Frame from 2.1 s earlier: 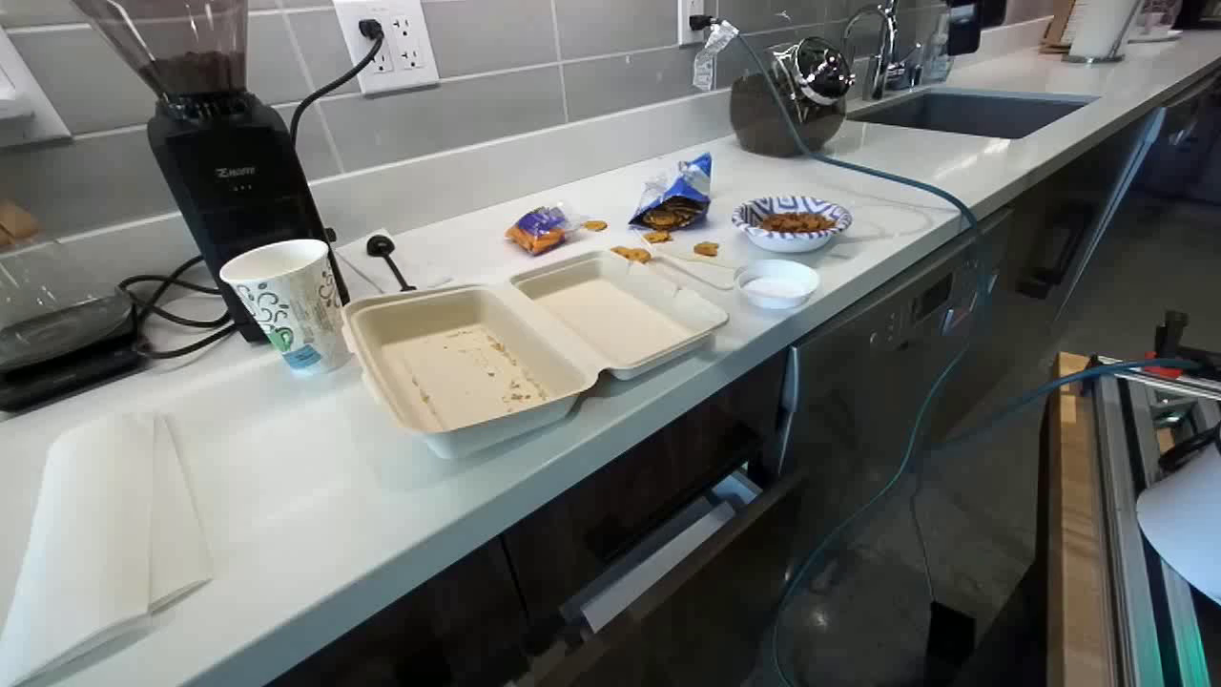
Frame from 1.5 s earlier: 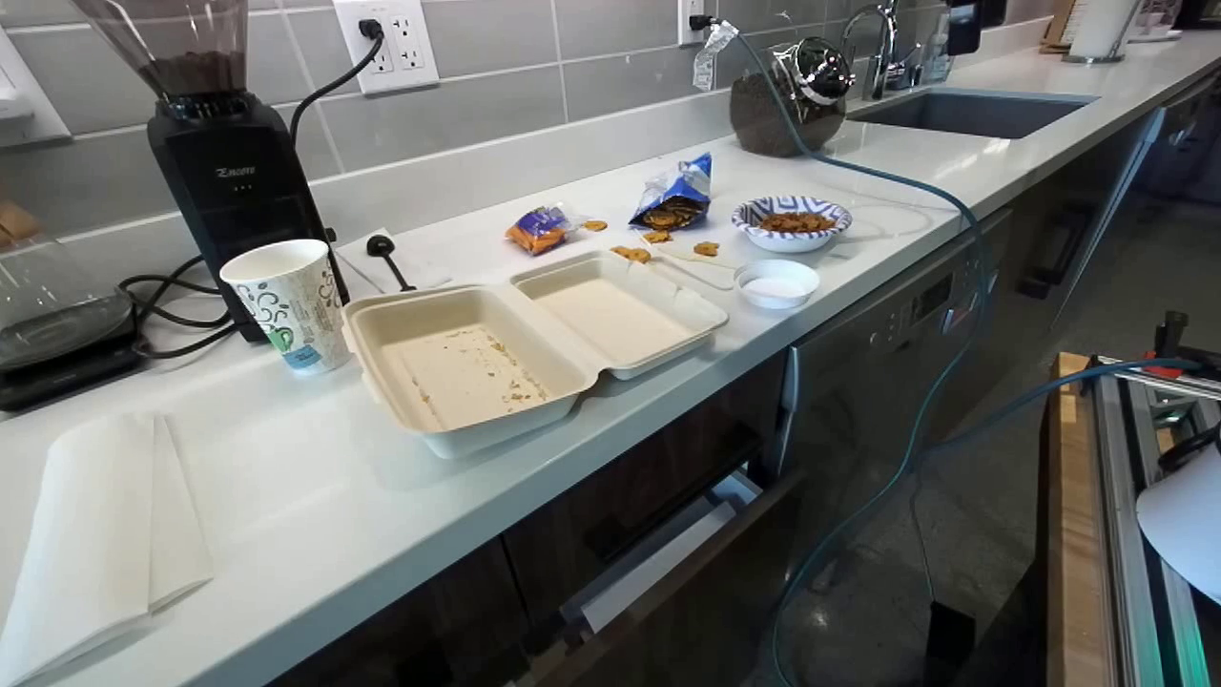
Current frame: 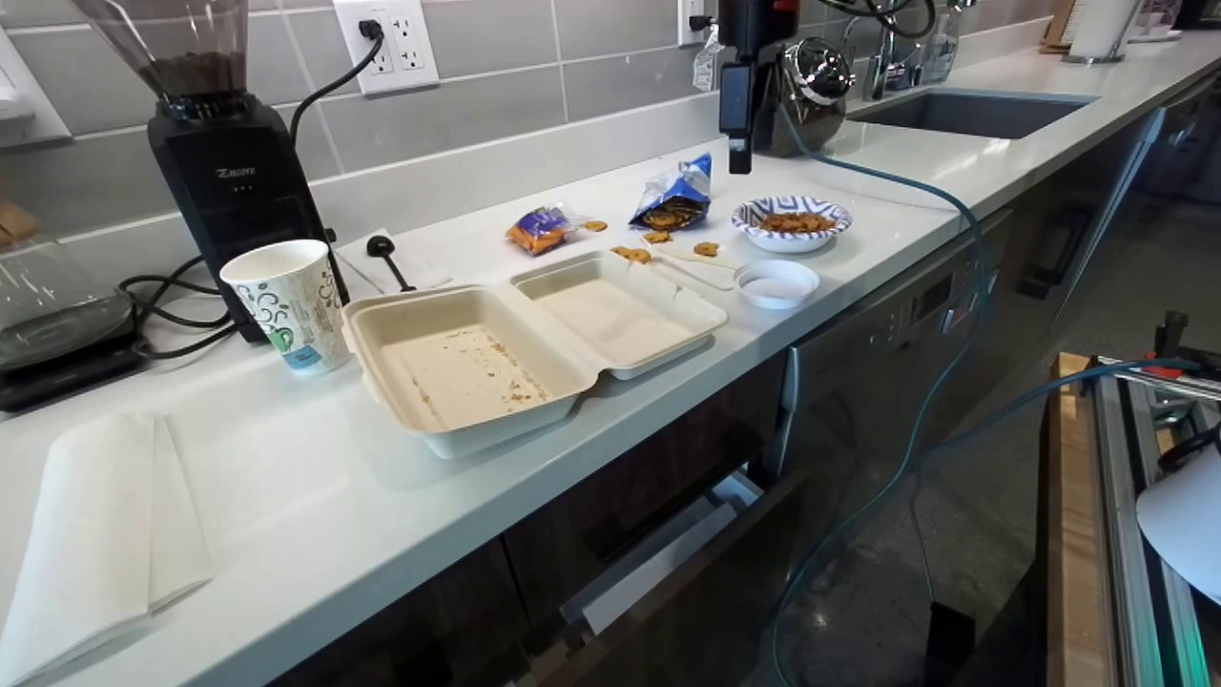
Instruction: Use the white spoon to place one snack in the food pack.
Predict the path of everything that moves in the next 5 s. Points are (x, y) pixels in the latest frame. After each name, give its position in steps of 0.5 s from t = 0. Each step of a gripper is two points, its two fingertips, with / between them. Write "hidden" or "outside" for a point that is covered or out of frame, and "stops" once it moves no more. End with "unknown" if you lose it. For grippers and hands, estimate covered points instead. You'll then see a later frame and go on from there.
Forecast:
gripper: (761, 149)/(742, 172) (756, 154)/(737, 178) (702, 194)/(675, 222) (700, 207)/(662, 234) (700, 217)/(661, 244) (703, 232)/(664, 259) (698, 234)/(660, 262) (693, 238)/(655, 266) (689, 241)/(653, 267) (687, 243)/(650, 269) (683, 249)/(646, 274)

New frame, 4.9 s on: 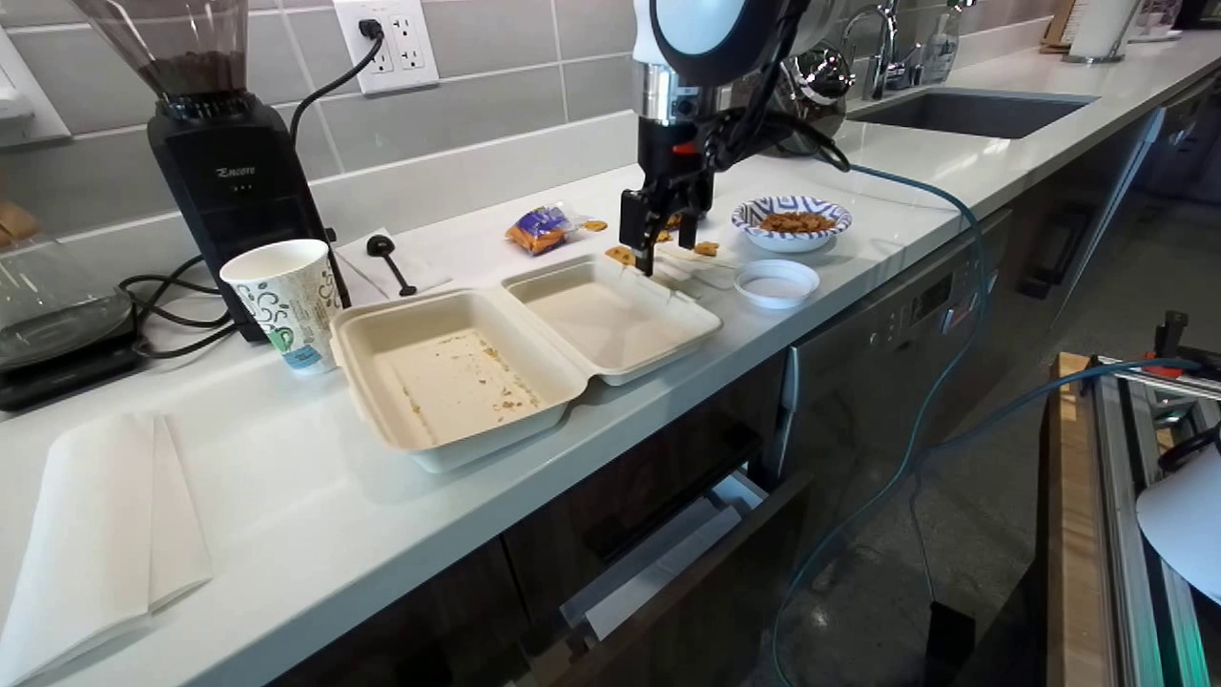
gripper: (684, 248)/(646, 273) (677, 255)/(641, 278) (672, 255)/(636, 278) (669, 258)/(635, 279) (667, 260)/(635, 278) (666, 258)/(634, 275) (664, 260)/(632, 276) (661, 262)/(629, 277) stops

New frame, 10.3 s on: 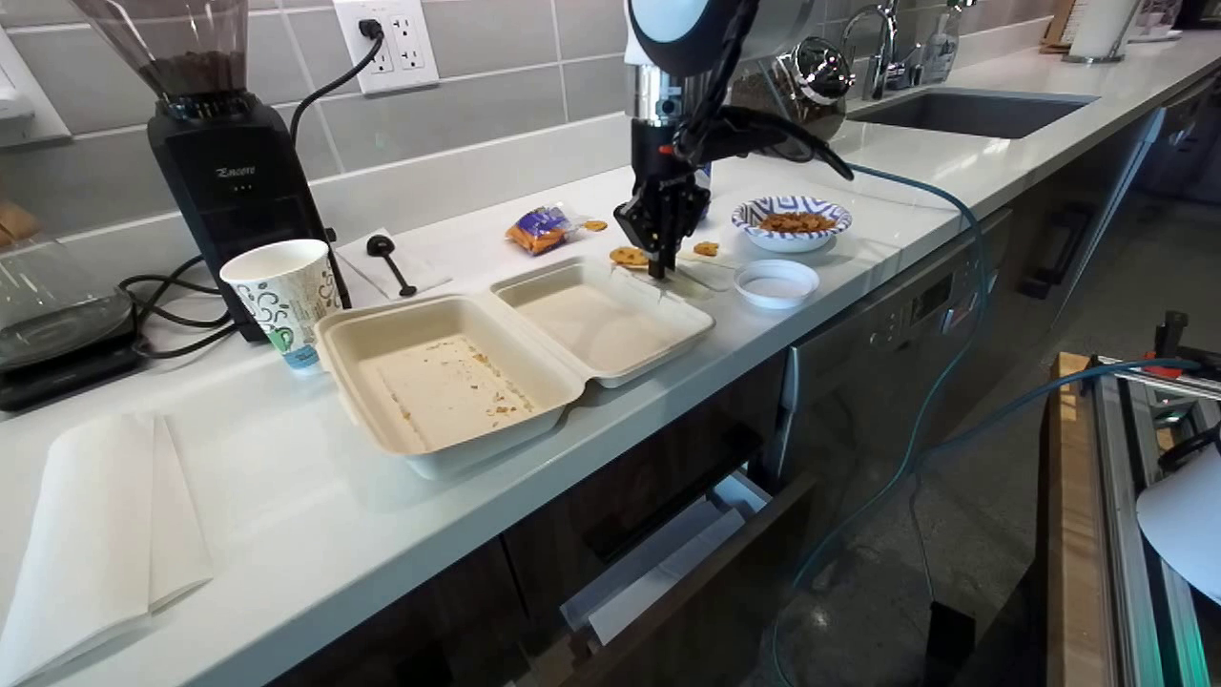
white plastic spoon: (666, 269) (670, 265) (673, 250) (666, 230) (650, 215) (634, 209) (619, 212) (609, 215) (594, 223) (570, 239) (550, 251)
flat pretzel snack: (632, 258) (636, 252) (638, 240) (633, 222) (617, 209) (591, 207) (573, 214) (561, 218) (545, 227) (520, 249) (501, 267)
gripper: (666, 272)/(658, 276) (674, 267)/(667, 271) (679, 254)/(673, 258) (677, 230)/(671, 235) (663, 213)/(659, 218) (641, 209)/(638, 213) (620, 214)/(618, 218) (621, 213)/(618, 217) (605, 221)/(604, 225) (585, 241)/(584, 246) (563, 248)/(563, 253)

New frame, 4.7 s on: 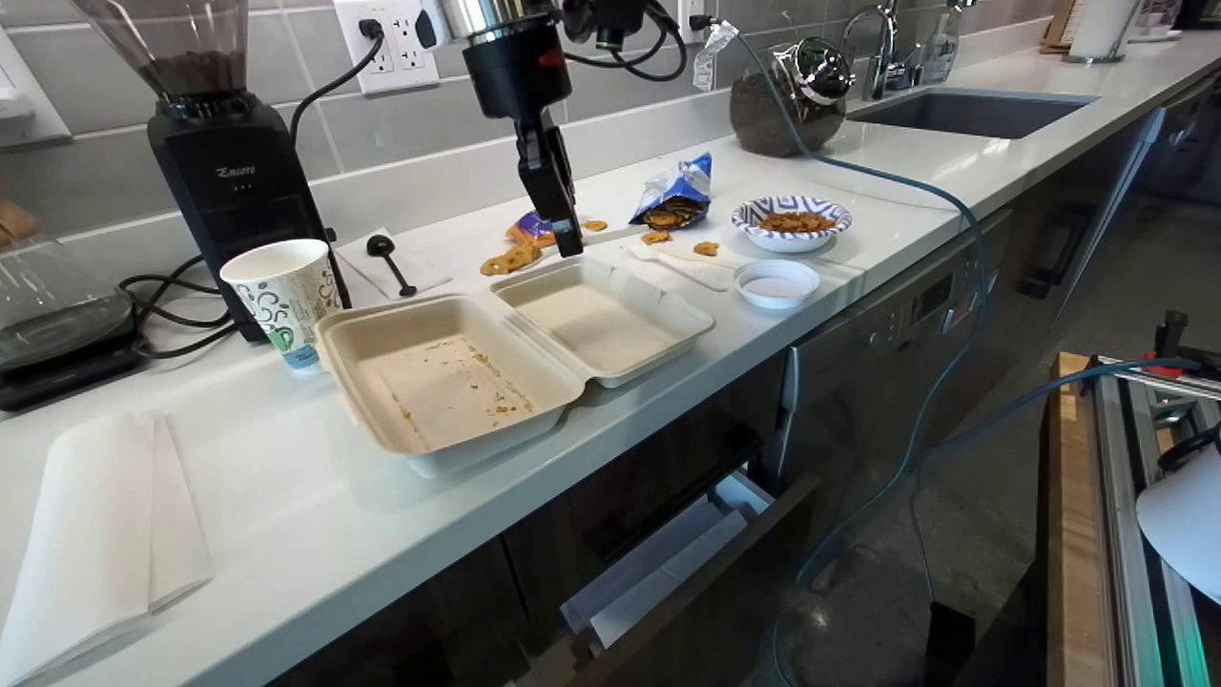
white plastic spoon: (559, 246) (543, 254) (531, 259) (504, 266) (479, 279) (491, 279) (496, 277) (511, 267) (520, 249) (530, 226) (571, 220)
flat pretzel snack: (509, 260) (494, 274) (483, 285) (454, 288) (427, 294) (438, 296) (445, 322) (463, 377) (477, 379) stops
gripper: (575, 247)/(575, 252) (556, 251)/(558, 255) (546, 251)/(550, 252) (516, 264)/(521, 263) (500, 279)/(505, 276) (518, 274)/(523, 270) (518, 275)/(523, 273) (522, 260)/(527, 261) (527, 245)/(531, 247) (531, 222)/(533, 225) (582, 218)/(581, 223)

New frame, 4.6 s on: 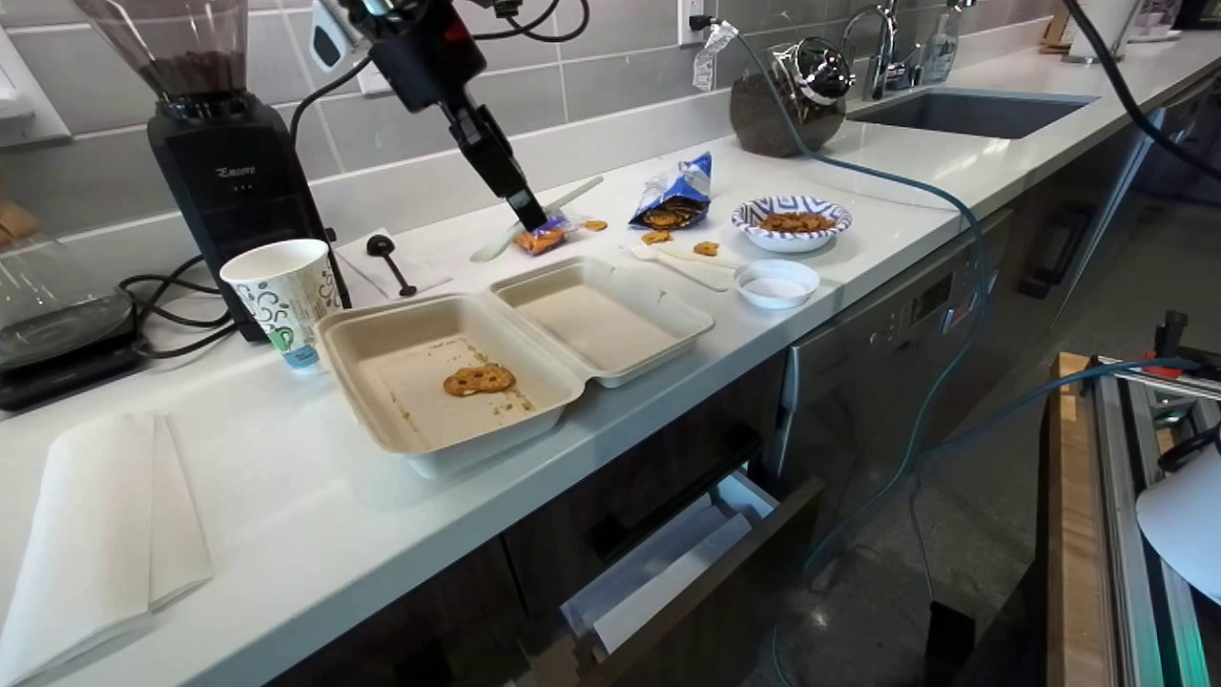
white plastic spoon: (532, 221) (581, 220) (612, 221) (634, 224) (656, 227) (651, 235) (651, 259) (651, 269) (649, 272) stops
gripper: (538, 219)/(540, 223) (592, 219)/(590, 224) (631, 219)/(626, 225) (665, 227)/(659, 233) (661, 227)/(655, 231) (652, 235)/(645, 239) (651, 266)/(644, 269) (651, 274)/(645, 277) (659, 268)/(637, 279) (665, 245)/(622, 266) (666, 231)/(620, 254)

